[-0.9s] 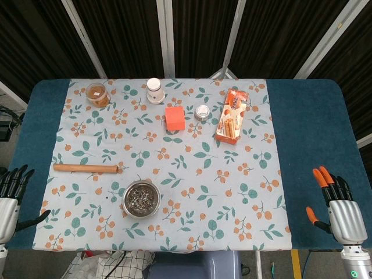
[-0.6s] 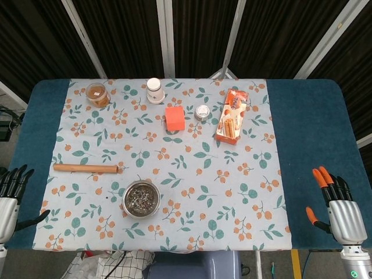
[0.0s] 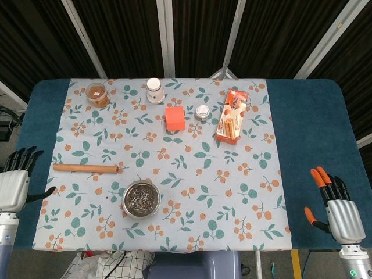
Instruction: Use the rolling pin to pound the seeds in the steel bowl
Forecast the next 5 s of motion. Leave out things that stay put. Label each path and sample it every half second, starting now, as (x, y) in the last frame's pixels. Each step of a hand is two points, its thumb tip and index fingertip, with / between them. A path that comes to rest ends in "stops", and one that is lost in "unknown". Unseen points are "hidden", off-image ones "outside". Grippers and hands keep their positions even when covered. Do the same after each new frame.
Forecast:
wooden rolling pin: (85, 169) (85, 169) (85, 169) (85, 169) (85, 169) (85, 176) (93, 175) (112, 166) (125, 163) (141, 175) (144, 185)
left robot hand: (55, 188)/(42, 152) (79, 172)/(77, 149) (96, 172)/(95, 152) (110, 174)/(108, 157) (114, 175)/(113, 161) (115, 173)/(113, 162) (119, 168)/(117, 158) (127, 161)/(125, 151) (133, 161)/(133, 151) (146, 174)/(148, 163) (145, 185)/(147, 174)

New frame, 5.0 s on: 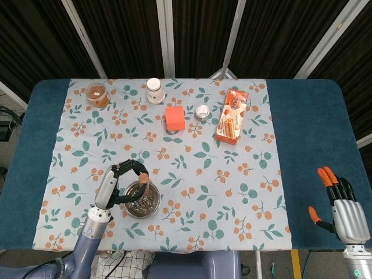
wooden rolling pin: (144, 185) (142, 191) (142, 195) (147, 194) (145, 193) (144, 193) (142, 189) (133, 177) (105, 157) (98, 158) (100, 164)
left robot hand: (145, 185)/(147, 174) (143, 189)/(145, 180) (144, 194)/(145, 184) (148, 193)/(151, 183) (148, 192)/(150, 182) (147, 192)/(150, 182) (147, 190)/(150, 179) (144, 179)/(146, 169) (127, 159)/(127, 148) (122, 160)/(123, 150) (122, 166)/(125, 148)

